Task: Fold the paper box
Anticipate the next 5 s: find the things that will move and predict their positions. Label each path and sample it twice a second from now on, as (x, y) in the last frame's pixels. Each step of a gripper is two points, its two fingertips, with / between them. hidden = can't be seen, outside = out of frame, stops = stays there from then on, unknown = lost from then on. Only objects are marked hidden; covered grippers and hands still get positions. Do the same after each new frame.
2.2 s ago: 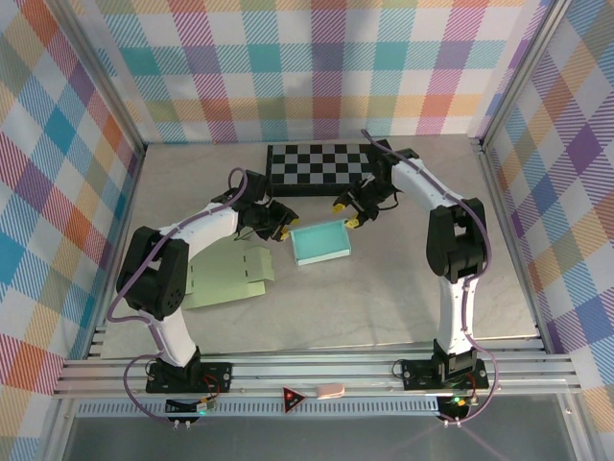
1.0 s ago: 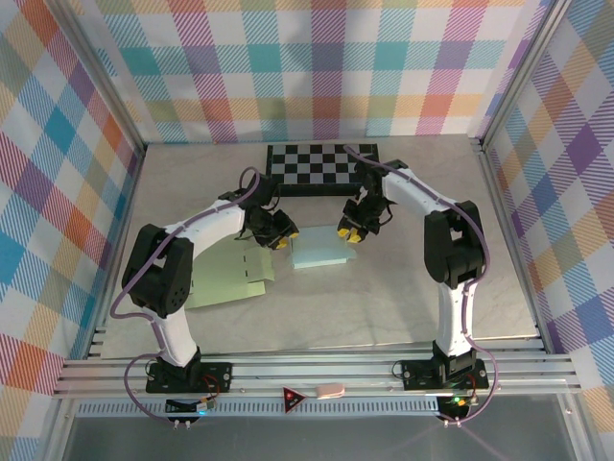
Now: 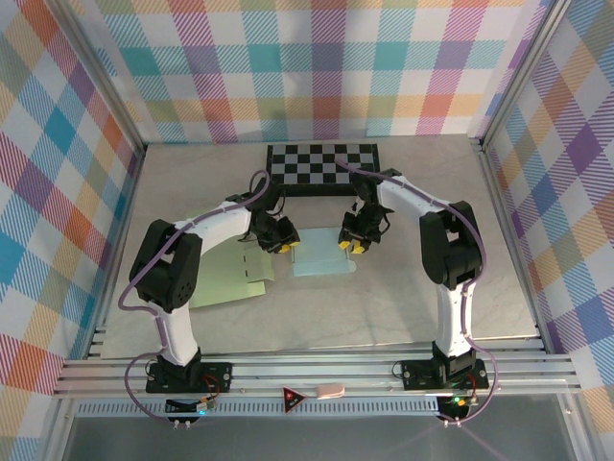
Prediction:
light blue paper box: (322, 252) (322, 252) (323, 250) (321, 250) (321, 245) (320, 240) (325, 239) (337, 241) stops
robot's left gripper: (290, 248)/(296, 245) (292, 247)/(295, 245) (292, 246)/(292, 246) (289, 246)/(289, 246) (287, 247)/(287, 246) (274, 247)/(285, 240) (291, 222)/(305, 224) (313, 238)/(322, 258) (310, 226)/(322, 246) (303, 224)/(315, 232) (318, 238)/(328, 256)
robot's right gripper: (344, 248)/(352, 251) (342, 248)/(354, 253) (336, 242)/(350, 252) (332, 241)/(345, 250) (329, 238)/(342, 249) (320, 239)/(326, 247) (336, 233)/(341, 246) (338, 243)/(343, 256) stops

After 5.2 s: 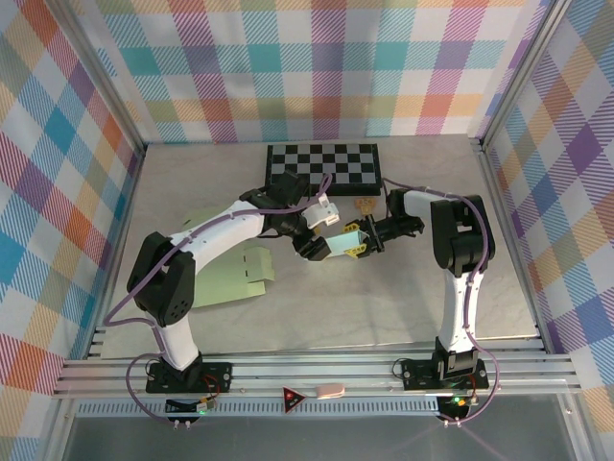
robot's right gripper: (342, 239)/(346, 252) (342, 239)/(348, 254) (351, 226)/(361, 251) (382, 210)/(395, 224) (366, 220)/(378, 218) (364, 226)/(375, 222) (364, 228)/(370, 226) (365, 228)/(366, 228) (363, 227)/(363, 227) (362, 229)/(362, 229) (358, 230)/(358, 230)

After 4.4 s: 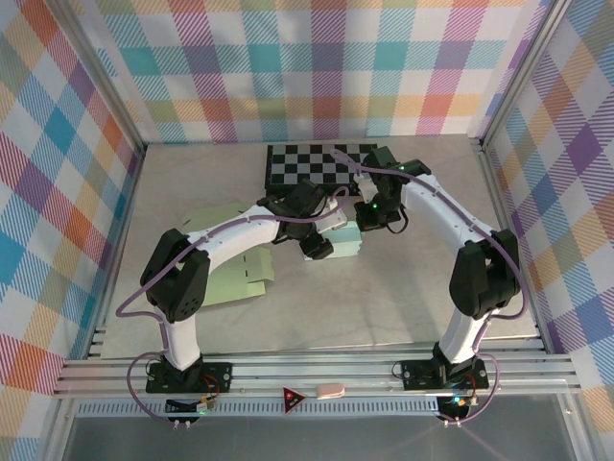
robot's left gripper: (317, 231)/(327, 249) (316, 233)/(325, 250) (311, 224)/(325, 242) (290, 218)/(305, 228) (283, 234)/(292, 237) (293, 237)/(301, 242) (296, 237)/(300, 239) (299, 236)/(301, 236) (301, 235)/(302, 235) stops

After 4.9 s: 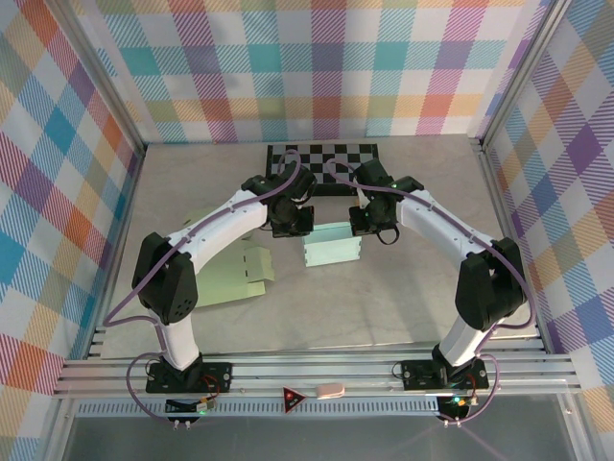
light blue paper box: (331, 244) (330, 246) (329, 247) (329, 248) (329, 249) (329, 249) (330, 253) (332, 259) (333, 260) (333, 265) (332, 268)
robot's left gripper: (304, 233)/(304, 233) (305, 232)/(306, 232) (299, 239)/(305, 238) (301, 240)/(302, 240) (302, 236)/(302, 236) (302, 237)/(302, 237) (302, 239)/(302, 239) (303, 247)/(303, 247) (306, 248)/(306, 248) (303, 253)/(303, 253) (303, 256)/(303, 256)
robot's right gripper: (359, 229)/(359, 229) (360, 230)/(360, 230) (357, 231)/(357, 231) (357, 232)/(357, 232) (358, 233)/(358, 233) (358, 234)/(358, 234) (358, 234)/(359, 234) (359, 241)/(360, 241) (353, 234)/(369, 237) (355, 240)/(369, 265) (355, 246)/(362, 268)

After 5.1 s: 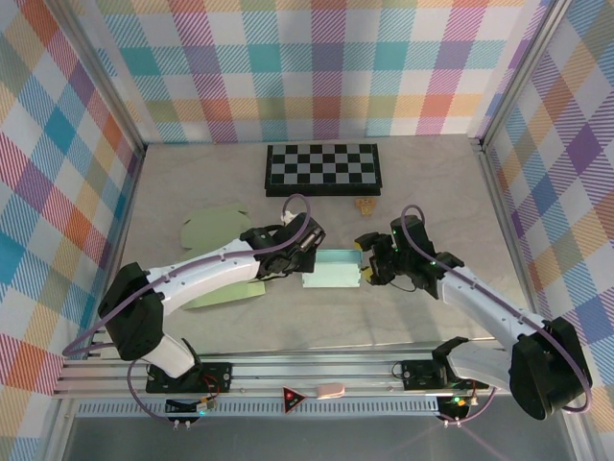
light blue paper box: (332, 268) (332, 268) (331, 266) (331, 266) (331, 266) (331, 265) (332, 263) (334, 261) (345, 257) (356, 253) (372, 245)
robot's left gripper: (302, 257)/(302, 257) (302, 258)/(302, 258) (294, 254)/(310, 254) (286, 263)/(299, 252) (295, 267)/(306, 256) (298, 270)/(305, 262) (301, 269)/(304, 265) (303, 268)/(306, 265) (305, 266)/(307, 263) (296, 267)/(305, 260) (272, 245)/(281, 237)
robot's right gripper: (355, 246)/(361, 268) (356, 249)/(360, 266) (356, 250)/(359, 264) (356, 252)/(358, 263) (356, 252)/(359, 263) (356, 257)/(359, 266) (357, 260)/(359, 266) (336, 239)/(346, 264) (324, 241)/(334, 265) (328, 248)/(334, 262) (400, 229)/(401, 244)

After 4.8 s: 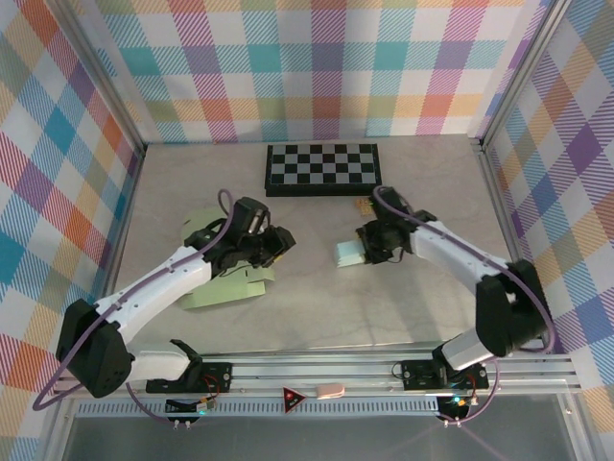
light blue paper box: (363, 251) (385, 238) (408, 224) (415, 227) stops
flat green cardboard box blank: (221, 256) (221, 256) (221, 256) (221, 256) (221, 256) (224, 258) (259, 259) (314, 258) (318, 256) stops
robot's left gripper: (283, 251)/(292, 244) (267, 236)/(275, 228) (254, 217)/(262, 209) (261, 215)/(267, 208) (200, 244)/(210, 232) (176, 262)/(185, 250) (220, 268)/(227, 257) (281, 269)/(286, 258) (271, 240)/(279, 230) (273, 265)/(281, 257) (283, 267)/(291, 259)
robot's right gripper: (360, 241)/(363, 254) (417, 220)/(415, 234) (415, 213)/(411, 233) (423, 226)/(421, 250) (331, 234)/(344, 251) (279, 267)/(294, 281) (301, 264)/(315, 280) (332, 270)/(344, 288) (351, 291)/(361, 310) (350, 292)/(359, 310) (343, 274)/(352, 291)

